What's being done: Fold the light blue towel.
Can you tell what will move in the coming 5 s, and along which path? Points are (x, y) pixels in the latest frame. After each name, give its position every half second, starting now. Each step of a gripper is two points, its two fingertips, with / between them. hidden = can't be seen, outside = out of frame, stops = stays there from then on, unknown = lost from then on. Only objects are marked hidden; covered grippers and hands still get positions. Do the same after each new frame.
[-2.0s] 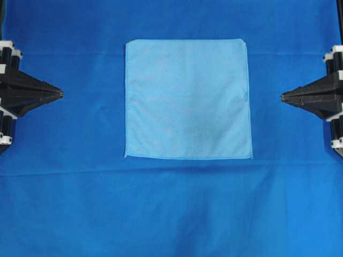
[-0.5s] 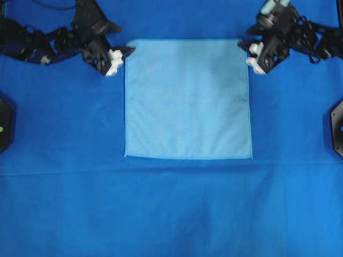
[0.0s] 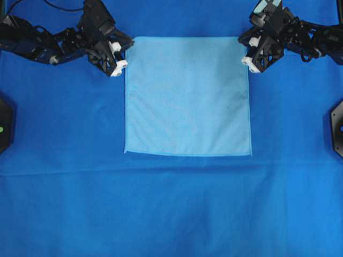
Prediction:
light blue towel: (188, 96) (188, 95) (189, 97) (189, 111) (188, 122) stops
robot's left gripper: (131, 39)/(134, 44) (134, 38)/(136, 41) (133, 41)/(135, 45) (134, 90)/(135, 94) (133, 135)/(133, 140) (132, 140)/(131, 145) (137, 126)/(133, 158) (133, 90)/(136, 118) (133, 82)/(138, 105) (137, 98)/(137, 103) (133, 98)/(134, 103)
robot's right gripper: (237, 42)/(242, 34) (238, 39)/(243, 32) (240, 41)/(245, 32) (243, 86)/(247, 77) (243, 134)/(245, 125) (244, 142)/(246, 132) (244, 151)/(250, 124) (244, 111)/(254, 84) (240, 105)/(252, 81) (242, 100)/(247, 89) (243, 98)/(247, 89)

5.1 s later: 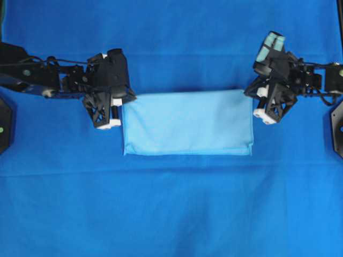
light blue towel: (189, 123) (193, 102) (208, 89) (224, 91) (241, 93) (251, 95) (228, 97) (208, 99) (204, 100) (195, 103) (195, 103)
robot's left gripper: (134, 95)/(134, 100) (135, 81)/(136, 87) (154, 99)/(154, 105) (201, 128)/(201, 134) (233, 130)/(233, 137) (267, 141)/(267, 147) (212, 145)/(212, 151) (195, 149)/(195, 155) (193, 142)/(192, 172) (169, 127)/(165, 161) (130, 89)/(130, 122)
robot's right gripper: (244, 95)/(248, 87) (256, 87)/(260, 77) (255, 49)/(261, 40) (227, 16)/(233, 7) (232, 13)/(239, 4) (252, 23)/(259, 14) (201, 30)/(206, 21) (189, 35)/(194, 26) (184, 49)/(196, 19) (199, 55)/(211, 24) (238, 92)/(245, 58)

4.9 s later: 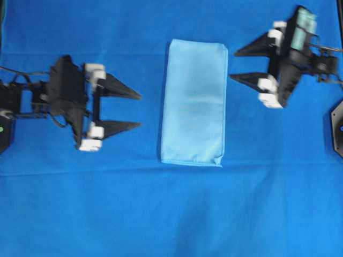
light blue towel: (195, 103) (195, 103) (195, 103) (195, 104) (194, 102) (194, 102) (193, 98) (193, 105) (193, 127) stops
robot's left gripper: (138, 94)/(138, 127) (132, 84)/(133, 116) (159, 52)/(166, 82) (169, 36)/(179, 59) (173, 44)/(176, 51) (176, 48)/(178, 52) (172, 42)/(174, 47) (173, 65)/(174, 70) (169, 134)/(169, 139) (166, 143)/(165, 149) (167, 133)/(164, 158)
robot's right gripper: (229, 83)/(237, 50) (241, 96)/(247, 63) (234, 60)/(248, 31) (216, 53)/(229, 28) (216, 49)/(221, 40) (215, 49)/(219, 40) (216, 39)/(220, 30) (215, 62)/(219, 53) (219, 128)/(221, 118) (216, 142)/(218, 132) (213, 161)/(216, 131)

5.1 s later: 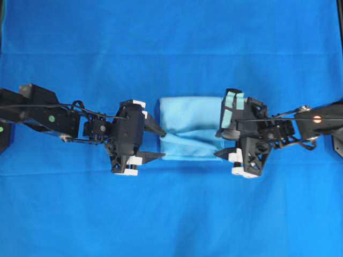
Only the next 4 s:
robot's left gripper: (167, 133)/(164, 157) (144, 123)/(140, 151) (92, 108)/(87, 139) (59, 96)/(56, 125) stops
robot's right gripper: (214, 162)/(217, 131) (232, 148)/(233, 112) (273, 127)/(274, 87) (287, 118)/(291, 83) (286, 115)/(290, 81) stops

